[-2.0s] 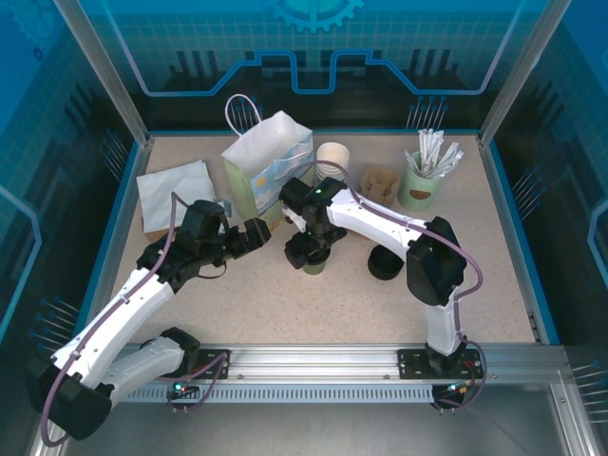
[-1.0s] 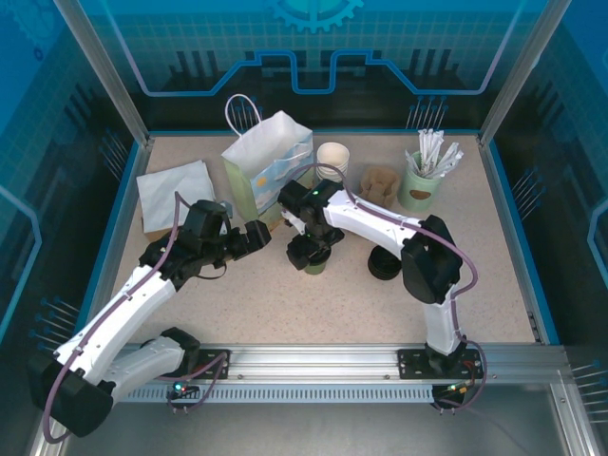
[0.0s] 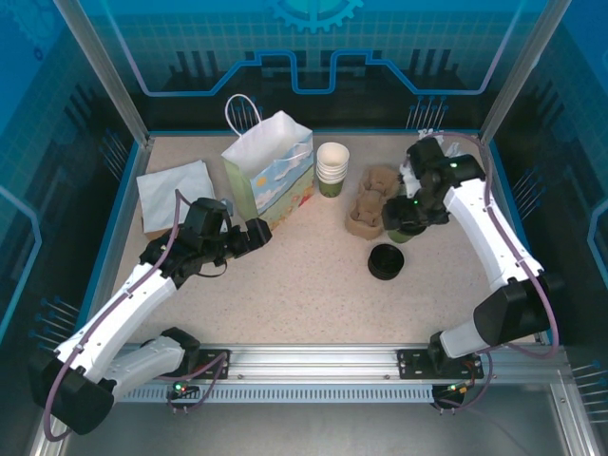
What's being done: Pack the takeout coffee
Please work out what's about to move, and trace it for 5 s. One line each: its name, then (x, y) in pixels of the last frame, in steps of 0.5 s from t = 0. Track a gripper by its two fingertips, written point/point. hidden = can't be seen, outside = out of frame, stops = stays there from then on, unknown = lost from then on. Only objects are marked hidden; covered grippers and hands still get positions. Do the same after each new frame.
green cup with black lid: (405, 224) (429, 222) (426, 227) stops
robot's left gripper: (238, 247)/(266, 233) (238, 247)/(266, 233) (239, 247)/(267, 233) (239, 244)/(268, 230) (239, 242)/(268, 229) (238, 242)/(268, 229) (231, 231)/(262, 219) (210, 200)/(244, 188) (205, 145)/(240, 140) (219, 139)/(245, 139) (233, 140)/(241, 141)
robot's right gripper: (391, 225)/(421, 222) (415, 220)/(445, 221) (411, 226)/(439, 228) (408, 227)/(440, 229) (410, 224)/(444, 227) (416, 217)/(451, 221) (399, 206)/(426, 214) (386, 214)/(409, 223) (385, 218)/(408, 227) stops

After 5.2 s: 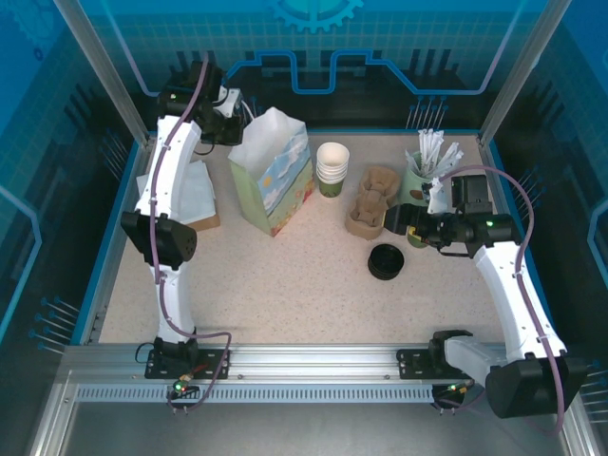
printed paper bag with handles: (272, 173) (262, 170) (257, 175) (287, 202) (292, 210) stops
robot's left gripper: (236, 140)/(237, 140) (229, 138)/(229, 138) (230, 151)/(230, 151) (261, 178)/(262, 178) (273, 193)/(274, 193) (254, 206)/(276, 197) (232, 214)/(265, 202) (197, 210)/(232, 200) (190, 216)/(227, 206) stops
robot's right gripper: (385, 221)/(409, 231) (385, 221)/(409, 231) (387, 223)/(412, 233) (387, 224)/(413, 233) (387, 227)/(413, 236) (387, 227)/(413, 237) (388, 219)/(414, 229) (385, 208)/(413, 218) (376, 203)/(403, 209) (373, 210)/(393, 214) (377, 215)/(389, 217)

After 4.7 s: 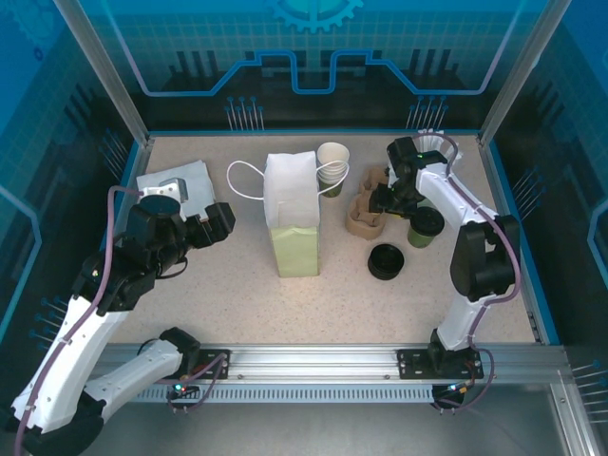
robot's left gripper: (190, 220)/(226, 210) (190, 220)/(226, 210) (189, 220)/(226, 210) (189, 220)/(226, 210) (192, 220)/(228, 210) (192, 220)/(228, 210) (196, 218)/(232, 208) (199, 212)/(235, 202) (207, 207)/(243, 199) (227, 199)/(265, 200) (289, 188)/(325, 213)
robot's right gripper: (375, 213)/(391, 216) (378, 216)/(388, 217) (380, 216)/(386, 217) (381, 215)/(387, 217) (382, 213)/(385, 214) (384, 216)/(385, 217) (388, 215)/(388, 215) (388, 212)/(388, 212) (382, 208)/(382, 208) (388, 212)/(388, 212) (389, 212)/(389, 212)

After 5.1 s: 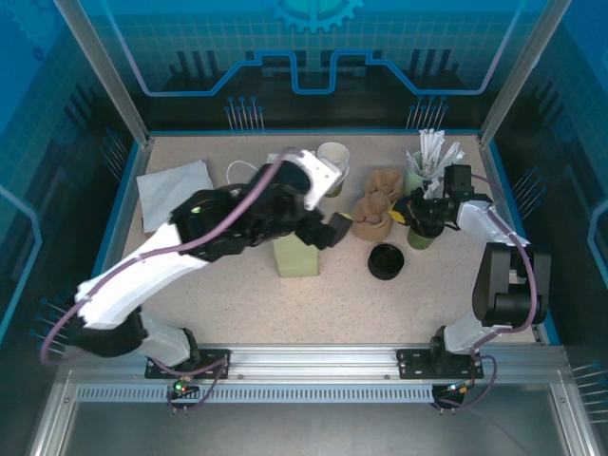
robot's left gripper: (310, 188)/(344, 217) (364, 213)/(386, 241) (365, 210)/(386, 227) (368, 220)/(388, 234) (365, 221)/(384, 234) (368, 220)/(383, 230) (373, 223)/(383, 230) (374, 221)/(387, 230) (376, 222)/(385, 229) stops

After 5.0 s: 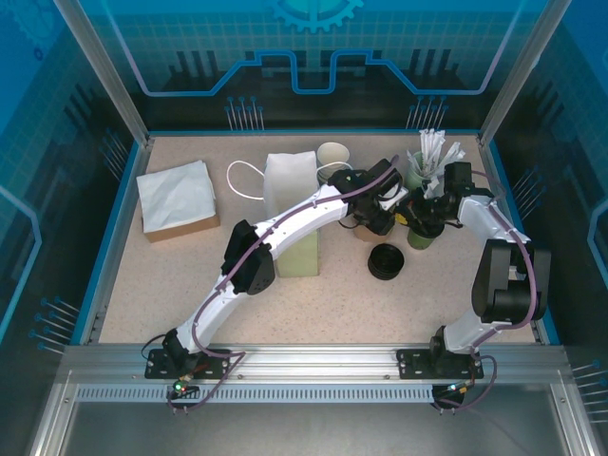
robot's left gripper: (379, 225)/(384, 228) (380, 225)/(382, 226) (380, 225)/(381, 225) (380, 224)/(380, 224) (379, 224)/(379, 224) (378, 223)/(378, 223) (377, 221)/(377, 221) (376, 216)/(376, 216) stops

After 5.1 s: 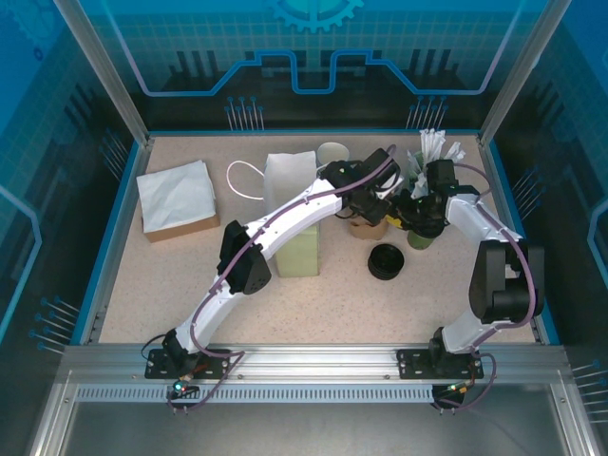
brown pulp cup carrier: (371, 200) (369, 199) (366, 199) (362, 203) (359, 207) (359, 206) (358, 205) (360, 205) (361, 204) (360, 202) (359, 199)
robot's left gripper: (376, 212)/(376, 212) (374, 205)/(374, 205) (373, 195)/(373, 195) (371, 189)/(371, 189) (373, 177)/(373, 177) (372, 172)/(375, 174) (371, 167)/(376, 171) (371, 168)/(376, 172) (371, 168)/(376, 172) (370, 169)/(375, 173) (355, 164)/(361, 168)

